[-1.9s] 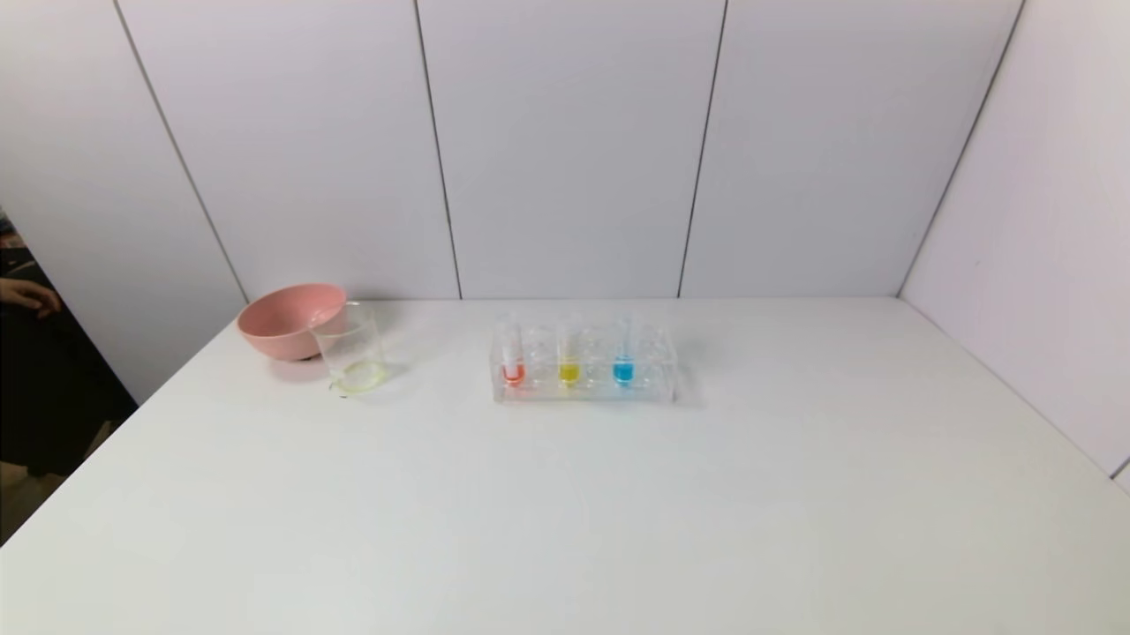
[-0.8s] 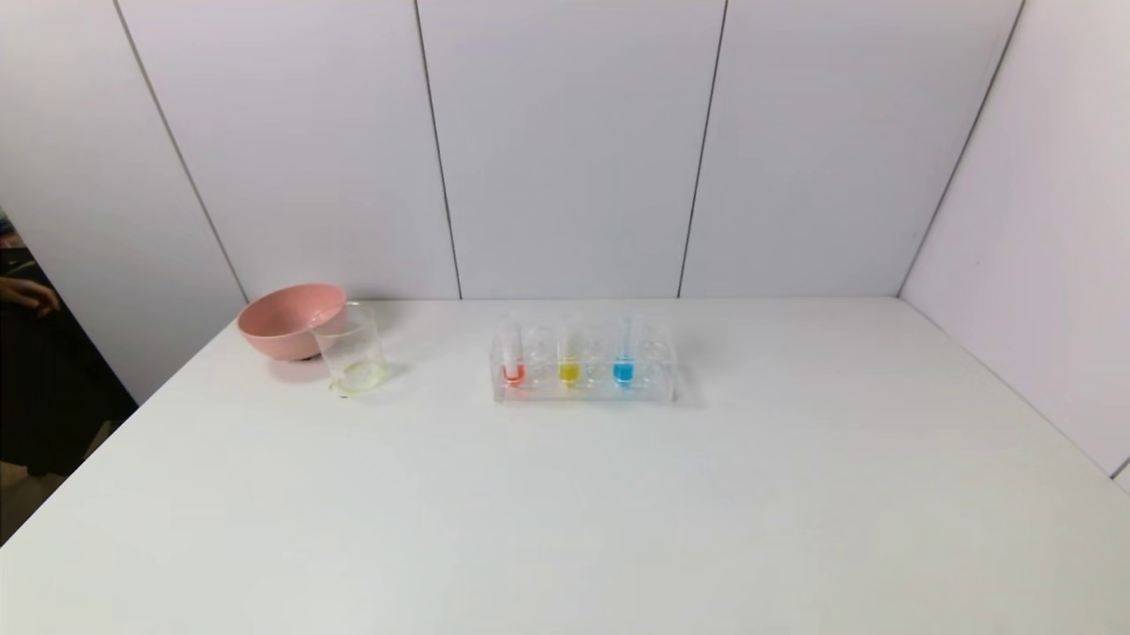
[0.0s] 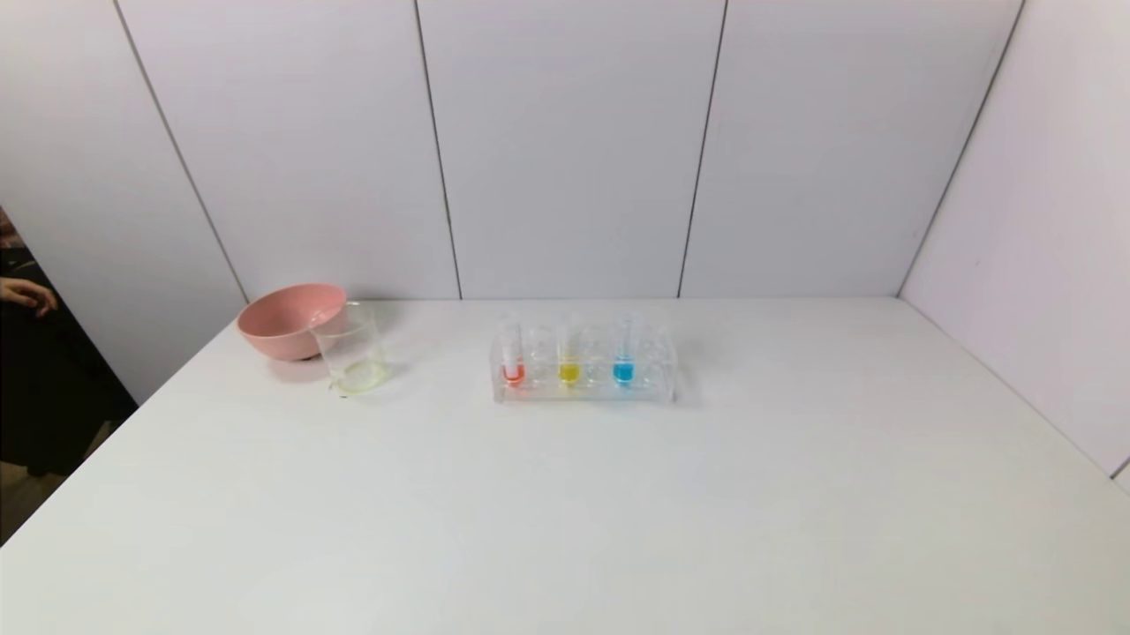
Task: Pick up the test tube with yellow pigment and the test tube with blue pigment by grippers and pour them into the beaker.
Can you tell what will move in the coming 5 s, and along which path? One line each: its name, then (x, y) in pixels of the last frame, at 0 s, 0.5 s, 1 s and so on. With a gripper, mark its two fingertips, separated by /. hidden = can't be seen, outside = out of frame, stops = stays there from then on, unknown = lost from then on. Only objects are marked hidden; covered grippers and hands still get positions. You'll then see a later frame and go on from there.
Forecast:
robot's left gripper: outside outside outside outside outside outside (182, 240)/(281, 225) (369, 258)/(461, 246) (469, 297)/(559, 289) (505, 329)/(589, 325) (517, 346)/(597, 344)

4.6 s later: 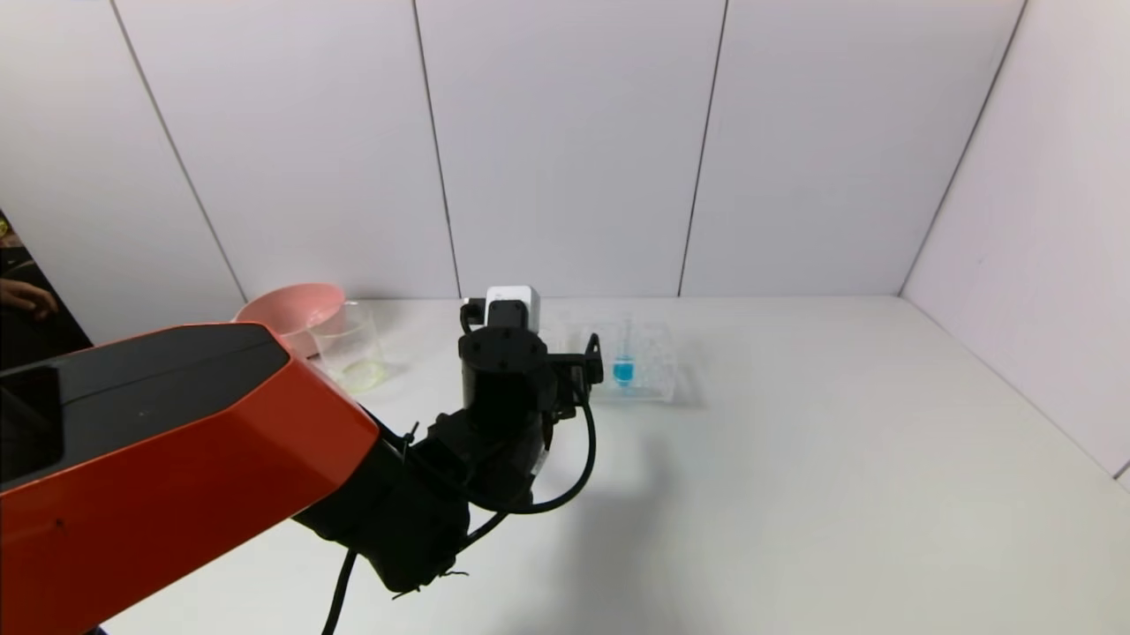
robot's left gripper: (509, 335)/(593, 331) (515, 343)/(594, 340) (515, 323)/(591, 321) (515, 329)/(590, 327) (513, 322)/(585, 321) (515, 319)/(586, 318) (518, 316)/(585, 314) (520, 314)/(584, 312) (523, 317)/(585, 314) (540, 322)/(570, 321) (548, 325)/(568, 325)

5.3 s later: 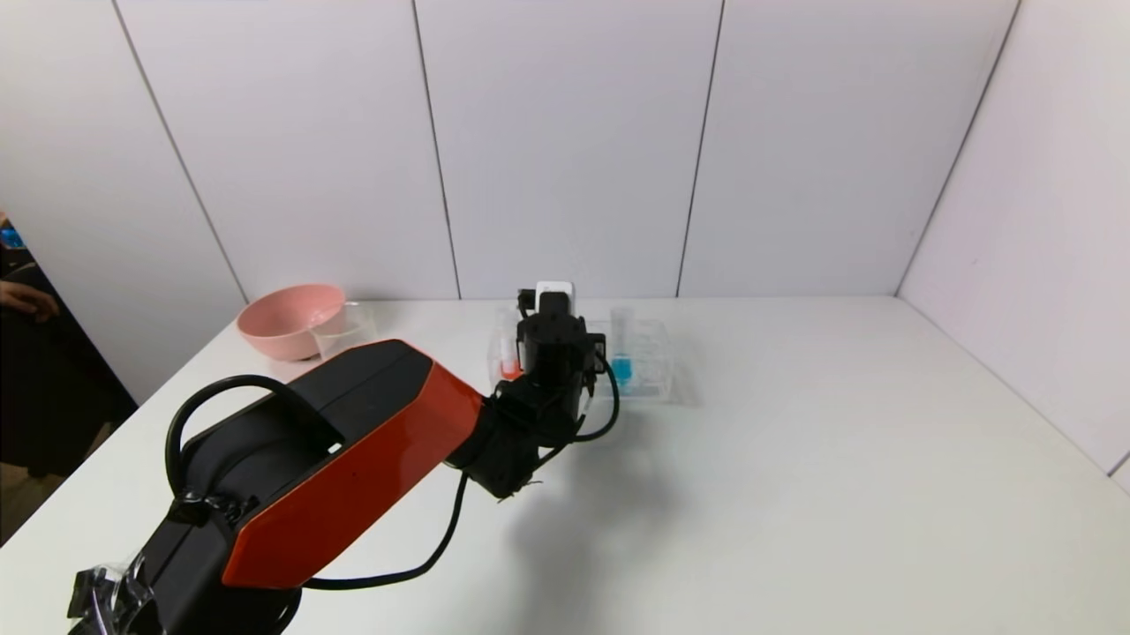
test tube with yellow liquid: hidden hidden hidden hidden hidden hidden (260, 220) (239, 227) (214, 239) (194, 253) (203, 245)
robot's left gripper: (548, 325)/(568, 324) (547, 315)/(567, 315) (548, 288)/(570, 288) (552, 244)/(576, 245) (535, 197)/(562, 197) (376, 163)/(402, 162) (259, 180)/(285, 177) (226, 194)/(251, 191) (211, 198)/(235, 197) (206, 223)/(229, 225) (215, 217)/(237, 221)

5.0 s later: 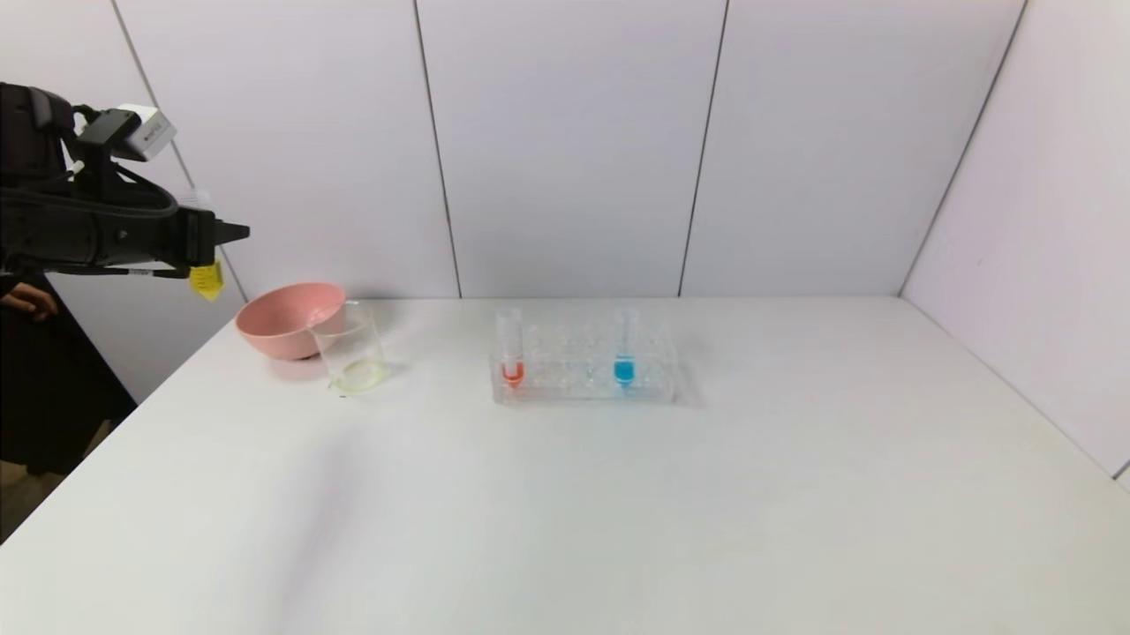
test tube with yellow liquid: (203, 245) (199, 261) (195, 276) (213, 278) (237, 284) (246, 288) (249, 290) (260, 296) (267, 296) (267, 301) (258, 308)
robot's left gripper: (215, 217)/(237, 221) (227, 247)/(247, 252) (223, 261)/(238, 274) (242, 260)/(251, 276) (265, 269)/(270, 287) (274, 270)/(277, 289) (285, 267)/(286, 286) (297, 277)/(296, 297) (306, 279)/(305, 299) (308, 281)/(307, 300) (295, 297)/(294, 316)

